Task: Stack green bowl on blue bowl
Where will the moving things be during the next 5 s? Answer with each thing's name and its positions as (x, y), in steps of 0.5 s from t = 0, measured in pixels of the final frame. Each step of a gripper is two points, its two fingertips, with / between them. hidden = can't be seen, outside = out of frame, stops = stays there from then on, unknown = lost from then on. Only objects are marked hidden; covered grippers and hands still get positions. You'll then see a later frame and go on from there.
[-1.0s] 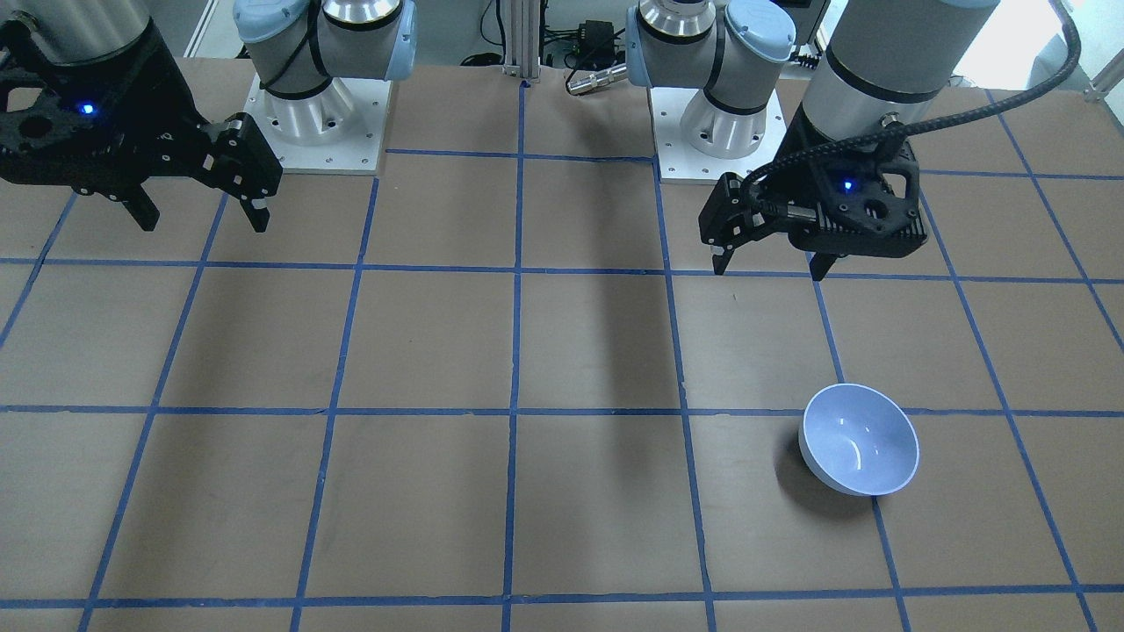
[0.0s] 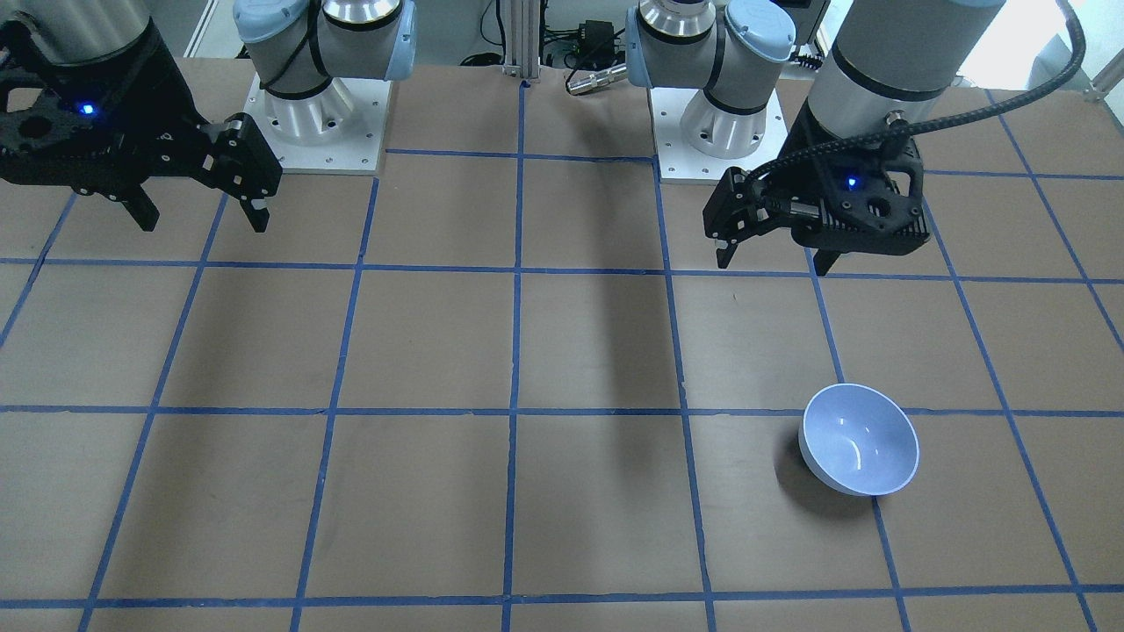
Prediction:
robot's left gripper: (813, 268)/(725, 261) (900, 250)/(808, 233) (1095, 284)/(1004, 251) outside outside outside outside outside outside outside outside

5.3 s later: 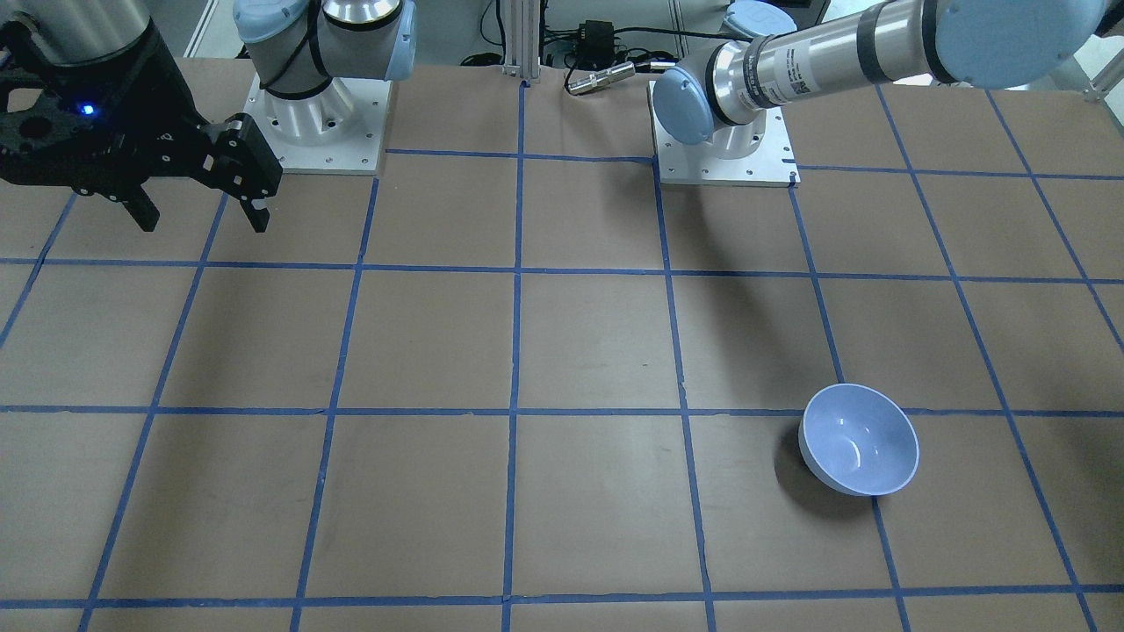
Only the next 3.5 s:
green bowl: hidden (1091, 416) (1026, 420) (920, 426) (896, 430) (876, 433) (866, 435) (866, 435)
robot's left gripper: outside (1122, 388)/(1121, 384) (970, 360)/(968, 356) (884, 381)/(883, 378) (873, 396)/(859, 373) (921, 361)/(871, 304) (877, 275)/(807, 227) (793, 231)/(712, 213)

